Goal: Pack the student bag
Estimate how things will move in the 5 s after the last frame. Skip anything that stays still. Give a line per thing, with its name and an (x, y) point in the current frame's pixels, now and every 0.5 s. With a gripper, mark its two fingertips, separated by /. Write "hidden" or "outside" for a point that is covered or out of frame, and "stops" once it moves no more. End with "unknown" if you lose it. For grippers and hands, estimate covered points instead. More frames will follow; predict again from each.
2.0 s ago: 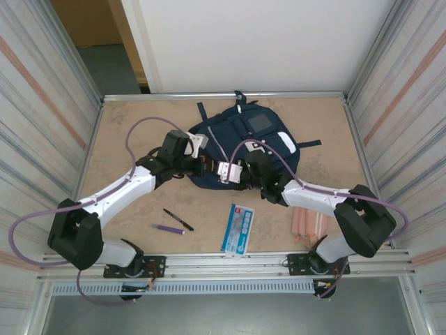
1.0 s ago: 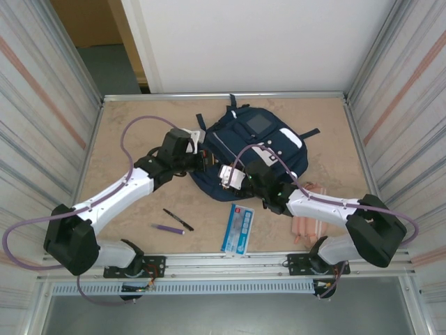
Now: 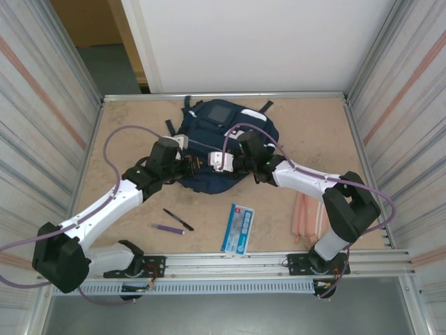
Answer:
navy blue backpack: (225, 144) (230, 143) (238, 145) (244, 151) (244, 151) (243, 154) (241, 151) stops
left gripper: (202, 163)/(202, 165) (222, 165)/(222, 167) (220, 162)/(220, 164) (231, 166)/(231, 169) (231, 167)/(231, 170) (196, 153)/(196, 161) (213, 164)/(213, 167) (223, 171)/(223, 174) (227, 174)/(227, 176) stops
right gripper: (215, 165)/(215, 167) (242, 165)/(242, 168) (243, 168)/(244, 171) (237, 173)/(237, 178) (239, 177)/(240, 181) (238, 177)/(238, 180) (236, 175)/(237, 178) (235, 176)/(235, 179) (234, 179)/(235, 182) (234, 179)/(235, 183) (234, 173)/(236, 183)

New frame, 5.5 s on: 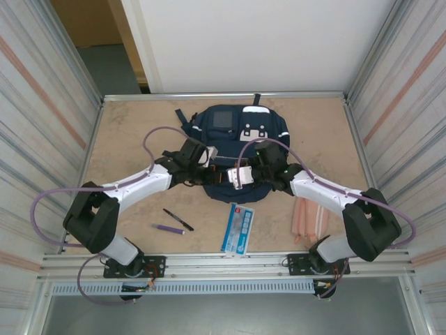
navy blue backpack: (238, 151) (251, 147) (248, 147) (241, 151) (241, 150) (231, 147) (227, 147) (230, 151) (230, 151) (228, 147) (226, 147)
left gripper: (226, 175)/(226, 177) (247, 174)/(247, 177) (240, 172)/(240, 174) (210, 160)/(210, 162) (204, 152)/(204, 154) (195, 150)/(195, 153) (200, 159)/(200, 162) (212, 169)/(212, 172) (204, 165)/(204, 168) (201, 160)/(201, 163) (190, 152)/(190, 155)
right gripper: (234, 167)/(236, 184) (254, 166)/(249, 188) (242, 173)/(241, 179) (240, 176)/(239, 180) (238, 172)/(236, 180) (236, 167)/(234, 172) (228, 163)/(228, 167) (223, 172)/(225, 175) (232, 177)/(233, 180) (236, 160)/(237, 163) (237, 151)/(238, 154)

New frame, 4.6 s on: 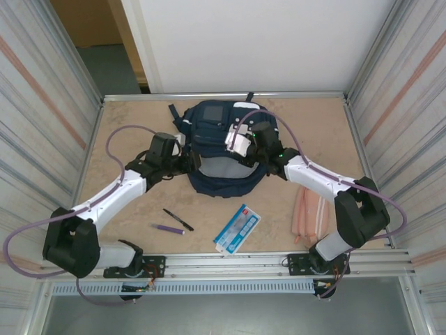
navy blue backpack: (227, 147) (226, 147) (229, 154) (230, 158) (231, 158) (230, 158) (230, 160) (229, 160) (224, 159) (223, 161) (216, 160)
blue ruler set packet: (237, 230) (237, 230) (236, 230) (236, 229) (236, 229) (236, 229) (236, 229) (236, 229) (234, 236) stops
left gripper: (201, 159)/(201, 162) (187, 151)/(187, 154) (200, 165)/(198, 169) (198, 174)/(196, 181) (201, 179)/(199, 184) (203, 179)/(202, 184) (203, 179)/(201, 183) (198, 178)/(196, 182) (186, 164)/(185, 167) (172, 155)/(171, 157) (172, 142)/(173, 147)
right gripper: (236, 156)/(238, 159) (237, 149)/(238, 152) (247, 151)/(248, 153) (251, 150)/(252, 153) (251, 149)/(252, 152) (250, 149)/(250, 152) (248, 149)/(249, 152) (248, 149)/(248, 152) (245, 153)/(245, 156) (244, 153)/(245, 156) (230, 149)/(231, 152)

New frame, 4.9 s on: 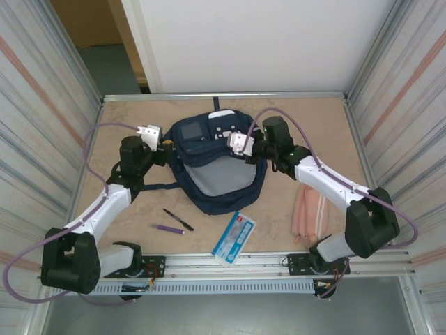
pink pencil case: (310, 212) (310, 212) (310, 212) (309, 212) (307, 210) (300, 206) (274, 178) (257, 173) (249, 177) (247, 180) (245, 178)
left gripper: (172, 143)/(173, 147) (171, 138)/(175, 147) (195, 151)/(197, 157) (220, 164)/(219, 169) (243, 177)/(241, 182) (263, 188)/(261, 193) (265, 179)/(262, 186) (252, 176)/(250, 180) (241, 178)/(240, 182) (238, 181)/(236, 186) (238, 180)/(235, 184)
right gripper: (231, 149)/(232, 152) (226, 148)/(227, 151) (253, 151)/(253, 155) (274, 161)/(276, 167) (285, 178)/(291, 187) (293, 191)/(298, 198) (275, 172)/(275, 175) (256, 169)/(257, 172) (250, 168)/(251, 172) (256, 156)/(256, 164) (263, 151)/(259, 167)

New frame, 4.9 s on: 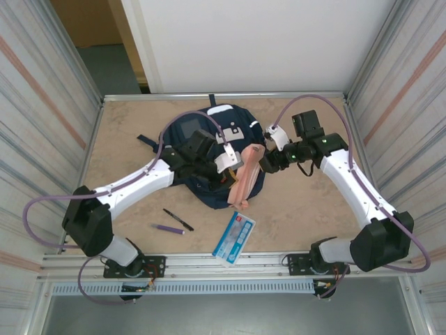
pink pencil case: (246, 175) (243, 189) (241, 193) (241, 195) (238, 191) (237, 191) (237, 191) (238, 193) (240, 195) (240, 197) (240, 199)
left gripper: (238, 178)/(236, 182) (235, 188)/(232, 194) (234, 191)/(231, 197) (237, 185)/(231, 200) (239, 177)/(238, 190) (240, 180)/(239, 188) (239, 180)/(238, 185) (239, 183)/(238, 187) (241, 187)/(240, 190) (243, 189)/(241, 192) (244, 193)/(242, 195)
right gripper: (263, 149)/(259, 165) (264, 158)/(259, 173) (260, 169)/(255, 188) (257, 174)/(252, 187) (255, 173)/(249, 183) (255, 172)/(249, 187) (248, 173)/(244, 183) (248, 178)/(244, 184) (253, 178)/(249, 189) (257, 176)/(253, 193) (256, 180)/(251, 193)

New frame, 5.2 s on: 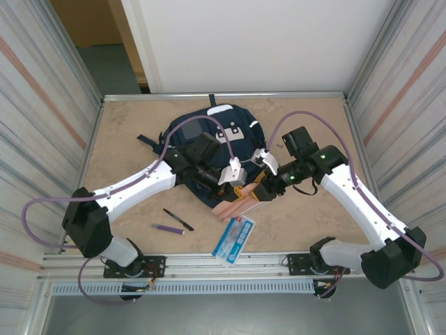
navy blue backpack: (217, 154) (217, 154) (217, 154) (217, 154) (217, 153) (219, 150) (223, 151) (227, 152) (228, 150) (225, 147) (223, 145)
pink pencil case: (240, 200) (236, 198) (248, 183) (270, 155) (280, 150) (283, 156) (266, 157) (243, 151) (236, 141) hidden hidden
left gripper: (244, 194)/(242, 197) (239, 192)/(237, 195) (232, 187)/(230, 191) (221, 181)/(218, 186) (217, 177)/(214, 181) (215, 148)/(213, 151) (218, 137)/(216, 141) (224, 137)/(222, 141) (227, 135)/(225, 140) (226, 140)/(224, 144) (225, 143)/(223, 147)
right gripper: (254, 181)/(249, 194) (249, 181)/(245, 191) (258, 175)/(256, 179) (280, 153)/(280, 157) (289, 150)/(289, 155) (295, 151)/(294, 155) (281, 148)/(280, 152) (260, 144)/(260, 148) (249, 140)/(249, 144) (243, 138)/(242, 142) (239, 136)/(238, 141)

